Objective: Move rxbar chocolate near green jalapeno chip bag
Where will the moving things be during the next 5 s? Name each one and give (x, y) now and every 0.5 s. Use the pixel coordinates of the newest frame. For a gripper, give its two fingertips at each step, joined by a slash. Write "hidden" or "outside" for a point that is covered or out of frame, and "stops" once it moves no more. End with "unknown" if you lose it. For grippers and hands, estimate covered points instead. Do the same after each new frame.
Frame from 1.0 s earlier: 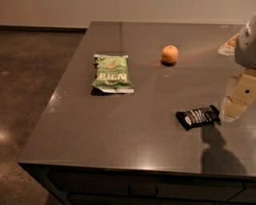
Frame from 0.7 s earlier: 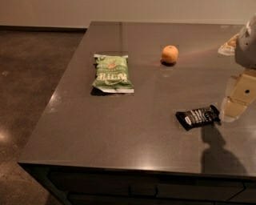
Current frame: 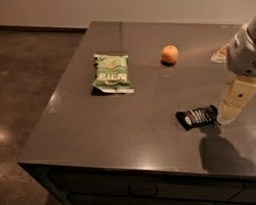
black chocolate rxbar: (198, 117) (198, 117) (198, 117) (198, 117) (198, 117) (198, 119) (198, 119) (185, 112) (170, 101) (158, 89) (149, 82)
beige two-finger robot gripper: (222, 122)/(213, 59) (221, 126)/(208, 68) (220, 130)/(203, 77) (221, 135)/(202, 83) (216, 137)/(198, 92) (208, 131)/(196, 103) (203, 126)/(196, 109) (190, 118)/(183, 101) (173, 106)/(169, 92) (161, 94)/(158, 80) (151, 87)/(150, 74)

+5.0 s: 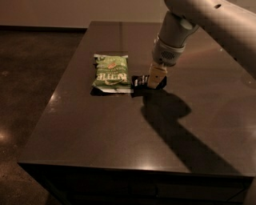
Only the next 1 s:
black chocolate rxbar: (149, 82) (146, 84) (150, 88)
beige two-finger robot gripper: (151, 87)/(150, 74) (147, 88)/(146, 74) (147, 90)/(147, 74)

